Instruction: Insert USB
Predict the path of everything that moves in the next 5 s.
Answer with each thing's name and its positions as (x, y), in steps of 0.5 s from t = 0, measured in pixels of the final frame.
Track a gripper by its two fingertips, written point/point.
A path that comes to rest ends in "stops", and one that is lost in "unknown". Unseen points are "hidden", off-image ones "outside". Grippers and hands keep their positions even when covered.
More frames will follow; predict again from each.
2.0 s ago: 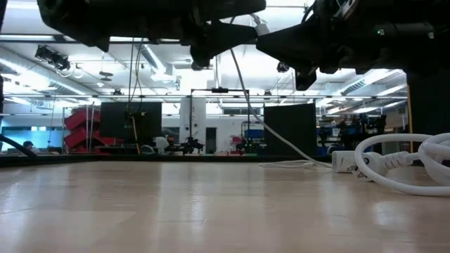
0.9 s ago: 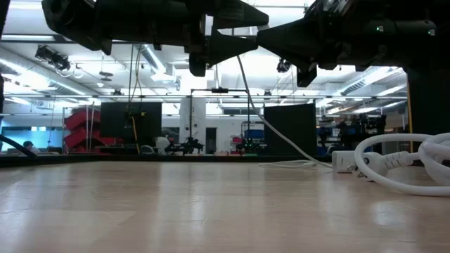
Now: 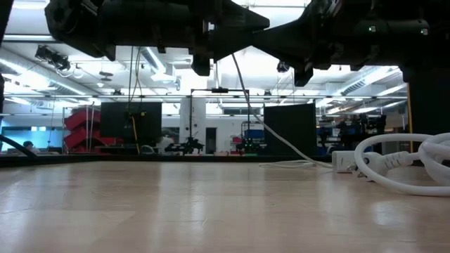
white USB cable: (264, 125) (264, 126) (259, 130) (259, 131) (258, 132) (258, 132) (258, 132) (262, 127) (266, 121) (269, 117) (270, 118)
white USB wall charger: (345, 162) (345, 162) (345, 162) (345, 162) (345, 162) (345, 162) (334, 145) (308, 77) (296, 34) (291, 31) (283, 26)
robot's left gripper: (263, 36)/(268, 26) (267, 33)/(267, 32) (249, 37)/(249, 37) (249, 37)/(249, 37) (247, 43)/(248, 43) (247, 45)/(247, 45) (247, 46)/(247, 45) (250, 28)/(250, 27) outside outside outside
robot's right gripper: (251, 40)/(251, 40) (252, 45)/(252, 45) (275, 56)/(273, 64) (329, 138)/(329, 140) (339, 150)/(334, 151) (351, 176)/(340, 172) (352, 170)/(348, 169) (278, 49)/(274, 55) (286, 35)/(283, 42) (284, 30)/(282, 39) (267, 38)/(264, 47)

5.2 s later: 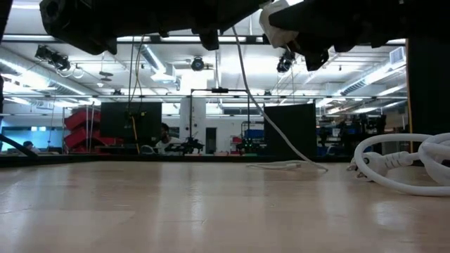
white USB wall charger: (279, 24) (280, 28) (281, 28) (280, 18) (280, 12) (281, 7) (280, 8) (279, 16) (278, 3) (276, 1) (275, 1)
robot's left gripper: outside (275, 1)/(275, 0) (276, 5)/(276, 4) (281, 1)/outside outside outside outside outside outside outside outside
robot's right gripper: (267, 24)/(264, 34) (269, 24)/(265, 34) (268, 32)/(265, 41) (266, 18)/(263, 28) outside/(265, 6) (269, 1)/(265, 13) (269, 6)/(266, 18) (269, 13)/(266, 24) outside/(265, 3) outside/(258, 1) outside/(257, 5)

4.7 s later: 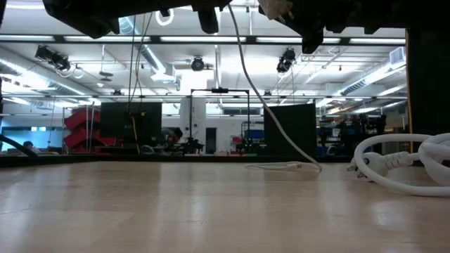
white USB cable: (271, 112) (271, 116) (266, 126) (275, 141) (285, 156) (288, 163) stops
white USB wall charger: (275, 1) (275, 1) (263, 29) (269, 79) (275, 129) (275, 155) (274, 160) stops
robot's left gripper: outside outside outside (206, 6)/outside (206, 9)/outside (206, 11)/outside (206, 14)/outside (205, 21)/outside stops
robot's right gripper: outside/(257, 1) outside/(259, 6) (249, 29)/(249, 38) (257, 85)/(260, 86) (267, 129)/(268, 129) (275, 164)/(276, 163) (266, 112)/(272, 119) (369, 37)/(355, 61) outside/(446, 40) outside outside

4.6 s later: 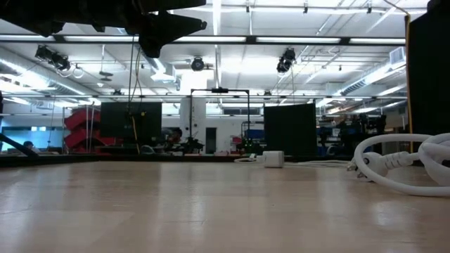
white tower power strip: hidden hidden hidden (372, 81) (282, 114) (259, 122) (266, 108) (280, 115) (283, 127) stops
robot's left gripper: (205, 23)/(206, 1) (205, 24)/(206, 2) (205, 24)/(206, 2) (206, 24)/(206, 2) (206, 26)/(206, 6) (205, 28)/(206, 8) (205, 28)/(206, 8) (205, 31)/(206, 11) stops
robot's right gripper: outside outside outside (370, 43)/(349, 49) (282, 109)/(274, 110) (257, 97)/(253, 101) (260, 90)/(255, 96) (274, 21)/(270, 40) (269, 56)/(266, 64) (279, 84)/(281, 87) (279, 122)/(280, 126)

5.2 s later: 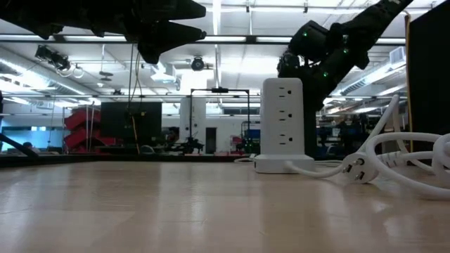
white USB cable: (288, 163) (288, 163) (288, 163) (288, 163) (289, 162) (291, 161) (287, 135) (264, 130) (225, 142) (217, 141) (211, 141)
white USB wall charger: hidden hidden hidden hidden hidden hidden (268, 60) (245, 41) (209, 81) (201, 64) (197, 53)
white tower power strip: (283, 127) (280, 127) (277, 127) (274, 127) stops
robot's left gripper: (205, 33)/(206, 12) (205, 32)/(206, 11) (205, 36)/(205, 16) (205, 35)/(206, 14) (205, 35)/(206, 15) (205, 36)/(205, 16) (205, 36)/(205, 16) (206, 37)/(208, 18) (202, 18)/(201, 10) (189, 44)/(188, 55) (197, 44)/(197, 58)
robot's right gripper: (278, 127)/(280, 130) (265, 138)/(268, 141) (273, 146)/(276, 147) (279, 151)/(281, 151) (279, 169)/(282, 169) (274, 153)/(275, 154) (266, 66)/(267, 70) (246, 46)/(247, 52) (212, 85)/(213, 90) (204, 71)/(204, 79) (202, 58)/(201, 69)

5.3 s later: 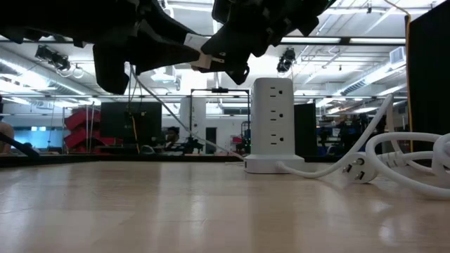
white USB wall charger: (198, 51) (196, 58) (197, 63) (196, 61) (198, 67) (203, 59) (203, 48) (202, 42) (199, 39) stops
robot's left gripper: (201, 39)/(200, 52) (203, 47)/(202, 52) (204, 21)/(204, 22) (201, 32)/(205, 34) (191, 29)/(194, 23) outside (186, 32)/(187, 20) (196, 45)/(199, 35) (198, 44)/(199, 35) (198, 43)/(200, 34) (199, 41)/(200, 34)
robot's right gripper: (203, 57)/(201, 67) (202, 60)/(201, 70) (200, 67)/(200, 75) (199, 69)/(198, 73) (203, 76)/(202, 79) (210, 67)/(210, 70) (208, 51)/(207, 56) (206, 49)/(206, 54) (203, 44)/(202, 50) (202, 41)/(201, 48) (204, 45)/(204, 51)

